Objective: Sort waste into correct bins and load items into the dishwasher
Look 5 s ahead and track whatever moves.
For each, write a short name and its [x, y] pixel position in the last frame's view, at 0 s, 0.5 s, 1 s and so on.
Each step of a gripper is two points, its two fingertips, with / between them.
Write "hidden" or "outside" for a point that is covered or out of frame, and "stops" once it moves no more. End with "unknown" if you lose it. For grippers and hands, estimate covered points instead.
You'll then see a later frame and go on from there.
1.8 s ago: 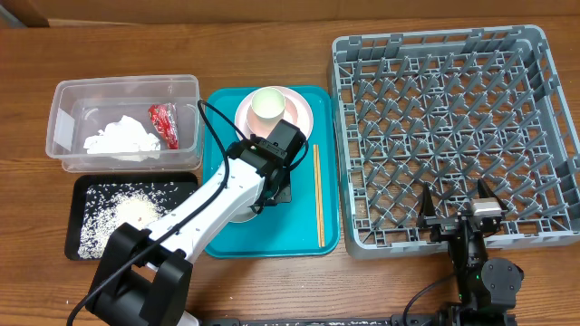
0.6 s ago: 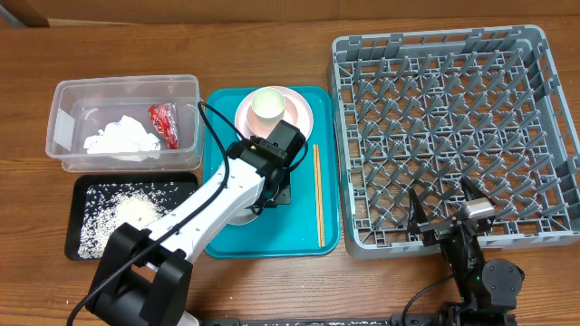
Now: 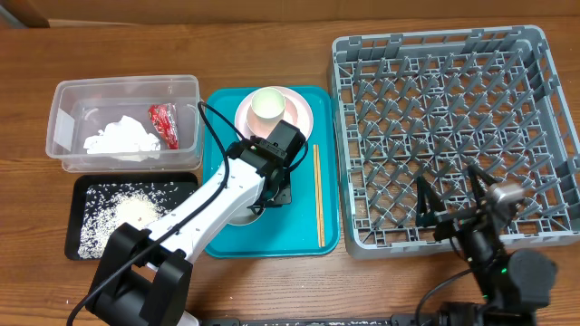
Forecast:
robot's left gripper: [261, 198]/[270, 197] [261, 166]/[263, 165] [187, 102]/[192, 96] [149, 131]/[175, 101] [111, 148]/[150, 119] stops
robot's right gripper: [419, 177]/[467, 164] [405, 167]/[439, 153] [376, 187]/[401, 167] [268, 200]/[297, 183] [267, 182]/[309, 167] [291, 172]/[299, 169] [299, 175]/[309, 172] [307, 188]/[323, 183] [309, 190]/[325, 186] [312, 184]/[329, 181] [312, 189]/[324, 186]

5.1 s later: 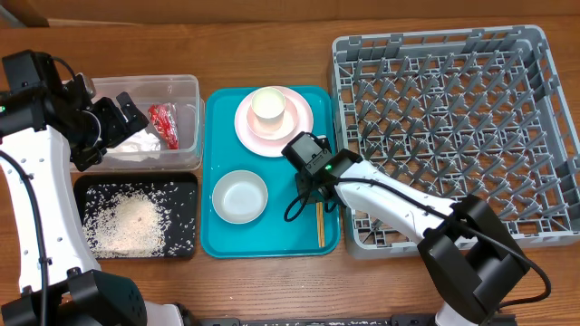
robot's right gripper: [312, 189]/[324, 187] [306, 197]/[318, 192] [303, 189]/[316, 183] [304, 193]/[317, 186] [305, 199]/[318, 191] [300, 214]/[316, 204] [300, 212]/[314, 204] [310, 193]/[321, 191] [312, 193]/[319, 191] [311, 188]/[312, 188] [317, 189]/[317, 189]

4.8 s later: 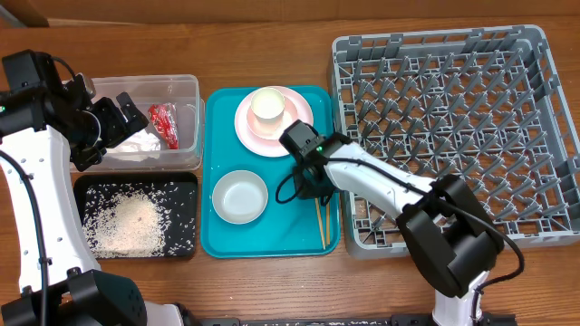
wooden chopstick: [316, 198] [325, 176] [353, 152] [388, 133] [415, 126] [415, 129] [406, 135] [405, 142] [408, 147] hidden [407, 147]
robot's right gripper: [316, 192]/[316, 192] [309, 159]/[309, 159] [358, 136]/[359, 136] [385, 119]/[385, 119] [418, 115]/[418, 115] [415, 119]/[415, 118] [408, 125]/[412, 124] [382, 126]/[388, 125] [327, 141]/[334, 141] [308, 171]/[316, 170] [320, 187]/[331, 185]

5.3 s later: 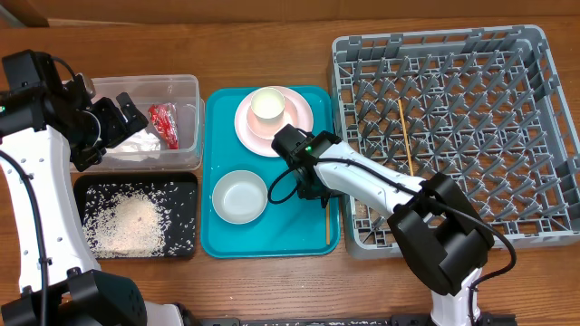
wooden chopstick: [327, 194] [327, 194] [327, 194] [324, 193] [323, 193] [323, 193] [315, 193] [312, 193] stops
robot's right gripper: [321, 191]/[333, 189] [314, 200]/[332, 198] [314, 201]/[331, 199] [317, 200]/[332, 197] [317, 200]/[331, 198] [314, 202]/[328, 199] [308, 206]/[320, 201] [307, 206]/[317, 203] [305, 205]/[315, 202] [307, 205]/[314, 203] [313, 206]/[314, 206]

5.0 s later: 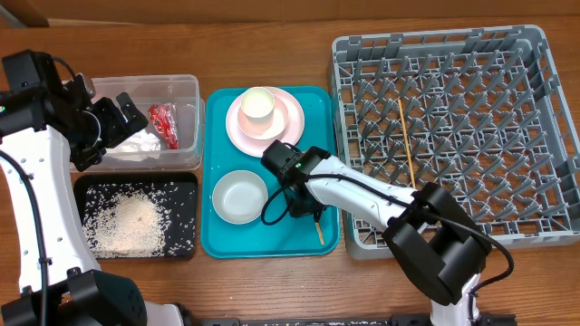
wooden chopstick: [310, 195] [326, 154] [378, 122] [408, 124] [408, 135] [408, 144] stops
robot's right gripper: [313, 206]/[314, 206] [313, 154]/[313, 154] [391, 121]/[391, 121] [420, 138]/[421, 138] [403, 141]/[409, 140] [382, 137]/[392, 137] [322, 149]/[331, 148] [245, 199]/[254, 192] [202, 234]/[211, 220] [213, 227]/[222, 213] [222, 226]/[230, 214]

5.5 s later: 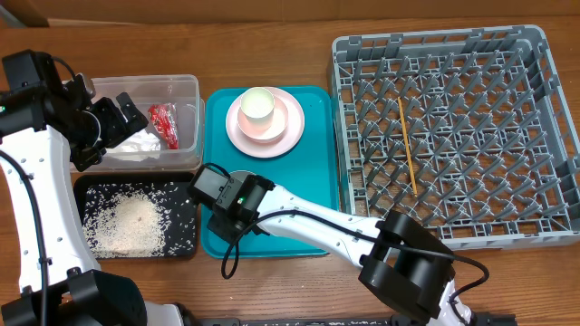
pale grey bowl: [240, 197] [248, 199] [257, 193] [289, 172] [333, 158] [357, 169] [366, 184] [368, 189] [372, 188] [379, 187] [387, 188]
robot's right gripper: [227, 227]/[234, 217] [237, 230]/[241, 224] [240, 224]/[240, 224] [270, 192]/[271, 192] [331, 160]/[331, 160] [362, 169]/[363, 169] [371, 183]/[371, 183] [370, 186]/[370, 186] [385, 185]/[385, 185] [393, 187]/[396, 188] [411, 176]/[415, 179]

